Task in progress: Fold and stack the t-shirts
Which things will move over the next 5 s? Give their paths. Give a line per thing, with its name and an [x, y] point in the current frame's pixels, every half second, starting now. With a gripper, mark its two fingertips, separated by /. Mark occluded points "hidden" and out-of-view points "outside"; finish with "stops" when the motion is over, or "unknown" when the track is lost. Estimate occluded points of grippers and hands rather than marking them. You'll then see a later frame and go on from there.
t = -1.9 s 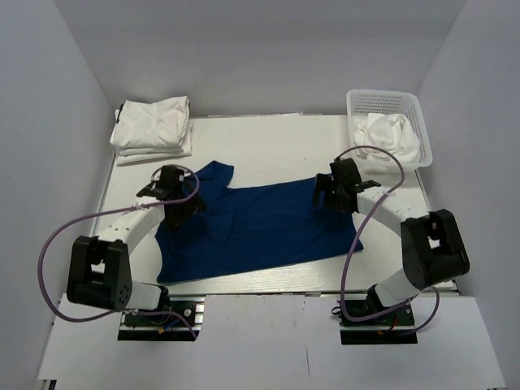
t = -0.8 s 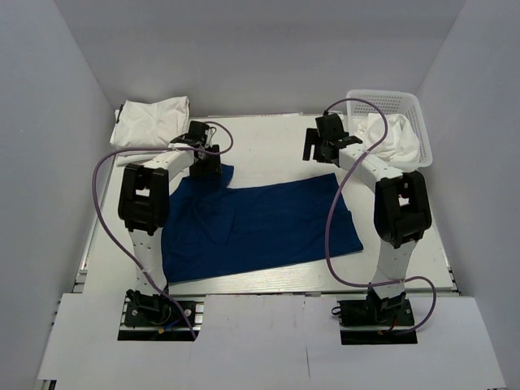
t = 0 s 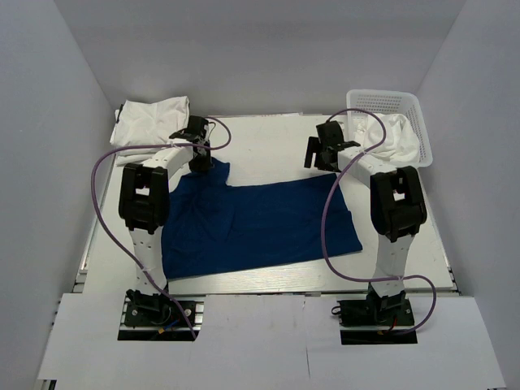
blue t-shirt with cartoon print: [253, 223] [254, 225] [255, 227] [256, 231] [256, 234] [257, 238] stops
robot's left gripper: [205, 172]/[205, 172] [197, 181]/[197, 181] [195, 195]/[195, 195] [186, 200]/[186, 200] [183, 223]/[183, 223] [171, 243]/[171, 243] [168, 264]/[185, 242] [189, 231]/[210, 217] [203, 234]/[226, 223] [223, 247]/[243, 241] [199, 233]/[223, 223]
robot's right gripper: [311, 166]/[333, 169] [315, 173]/[337, 178] [328, 178]/[330, 179] [334, 182]/[334, 182] [338, 191]/[338, 191] [344, 205]/[344, 205] [335, 204]/[359, 213] [324, 202]/[348, 208] [320, 207]/[344, 212] [319, 206]/[342, 211] [315, 205]/[339, 209]

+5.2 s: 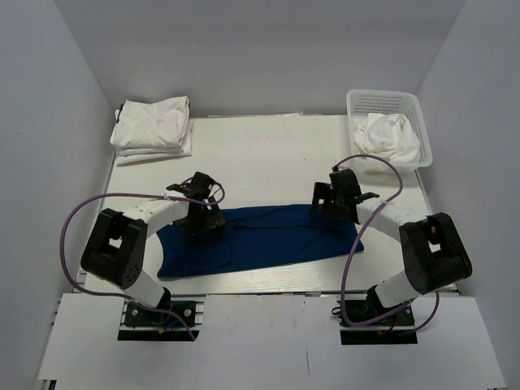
blue t-shirt with cartoon print: [257, 239] [260, 223] [272, 193] [274, 189] [274, 190] [275, 191] [272, 189] stops
robot's left gripper: [197, 241]/[220, 231] [204, 207]/[227, 198] [266, 135]/[284, 130] [274, 134]/[290, 131] [264, 129]/[283, 127] [261, 209]/[282, 209] [254, 206]/[277, 205] stops
robot's right gripper: [312, 210]/[335, 214] [312, 211]/[335, 215] [277, 270]/[294, 256] [283, 260]/[301, 244] [293, 260]/[310, 249] [291, 260]/[300, 253] [298, 258]/[302, 256] [298, 262]/[299, 262] [293, 259]/[296, 257] [295, 261]/[295, 261] [297, 272]/[301, 269]

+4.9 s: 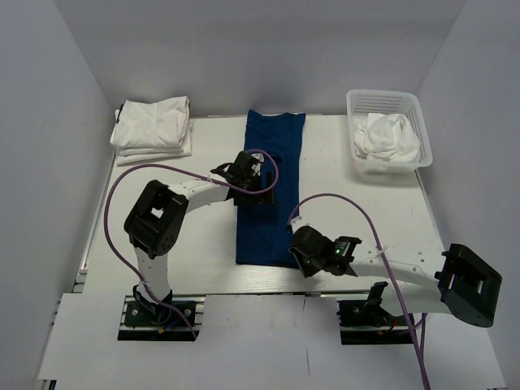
blue t-shirt with cartoon print: [271, 188] [271, 188] [271, 188] [271, 188] [271, 187] [272, 176] [272, 165] [272, 160] stops
robot's left gripper: [251, 205]/[274, 204] [248, 207]/[271, 207] [226, 228]/[251, 226] [234, 256]/[245, 255] [242, 260]/[242, 260] [255, 218]/[255, 218] [253, 168]/[253, 168] [253, 161]/[253, 161] [237, 154]/[258, 146] [222, 176]/[245, 168] [227, 188]/[248, 181]
robot's right gripper: [300, 268]/[300, 268] [285, 273]/[303, 260] [289, 252]/[309, 247] [291, 259]/[301, 257] [292, 263]/[292, 263] [290, 224]/[290, 224] [295, 178]/[295, 178] [295, 166]/[295, 166] [281, 158]/[302, 157] [260, 165]/[280, 159] [263, 154]/[283, 151]

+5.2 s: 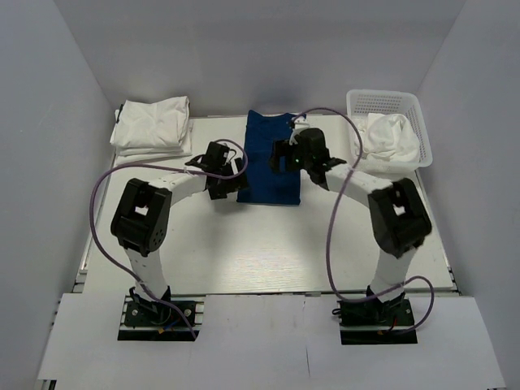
blue t-shirt with cartoon print: [272, 159] [272, 159] [273, 159] [273, 161] [271, 170] [267, 178] [264, 182] [264, 176] [263, 170] stops
robot's left gripper: [228, 196]/[249, 188] [239, 200]/[243, 199] [244, 200]/[244, 200] [244, 200]/[244, 200] [243, 212]/[243, 212] [239, 190]/[239, 190] [232, 160]/[232, 160] [232, 149]/[232, 149] [234, 141]/[241, 138] [224, 152]/[245, 144] [235, 153]/[256, 146]
robot's right gripper: [269, 162]/[289, 158] [286, 200]/[306, 202] [290, 204]/[301, 206] [296, 199]/[303, 200] [299, 218]/[299, 218] [300, 203]/[300, 203] [299, 171]/[299, 171] [296, 158]/[296, 158] [295, 146]/[295, 147] [291, 153]/[309, 158] [276, 165]/[290, 168]

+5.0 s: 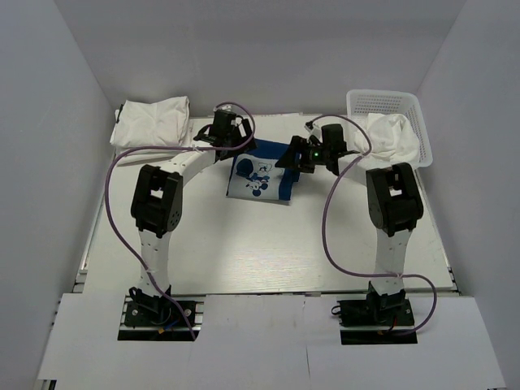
blue t-shirt with cartoon print: [263, 170] [265, 169] [266, 169] [265, 169] [231, 149] [179, 125] [169, 114] [154, 120] [150, 122] stops
robot's left gripper: [235, 153]/[256, 146] [227, 159]/[249, 155] [241, 163]/[257, 161] [255, 164]/[255, 164] [227, 131]/[227, 131] [181, 108]/[182, 108] [162, 95]/[162, 95] [130, 107]/[130, 107] [118, 119]/[141, 116] [145, 95]/[169, 94] [162, 116]/[180, 116]
robot's right gripper: [276, 165]/[290, 168] [280, 168]/[295, 172] [278, 169]/[294, 171] [286, 179]/[303, 179] [298, 172]/[317, 171] [301, 174]/[321, 174] [301, 179]/[321, 179] stops

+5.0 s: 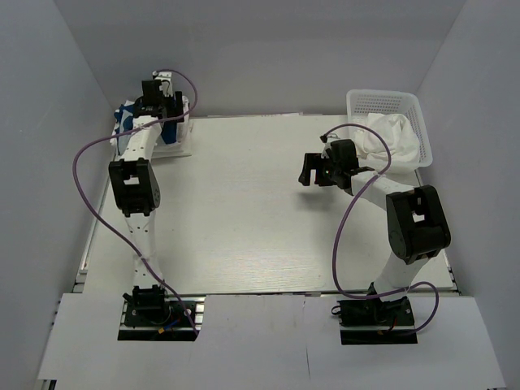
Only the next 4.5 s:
blue t-shirt with cartoon print: [148, 124] [149, 126] [159, 128] [158, 130] [158, 130] [158, 130] [158, 129] [157, 127] [155, 122] [153, 118]
robot's left gripper: [162, 116]/[182, 116] [174, 121]/[174, 121] [178, 126]/[193, 131] [163, 120]/[187, 122] [106, 114]/[131, 108] [126, 132]/[147, 128] [128, 131]/[145, 126] [136, 126]/[140, 125] [140, 116]/[140, 116] [132, 103]/[132, 103]
robot's right gripper: [300, 179]/[320, 178] [300, 180]/[320, 180] [299, 183]/[320, 182] [299, 184]/[319, 183] [297, 184]/[317, 183] [296, 184]/[316, 184] [294, 184]/[314, 184] [291, 183]/[311, 182] [289, 181]/[309, 181] [288, 179]/[308, 179]

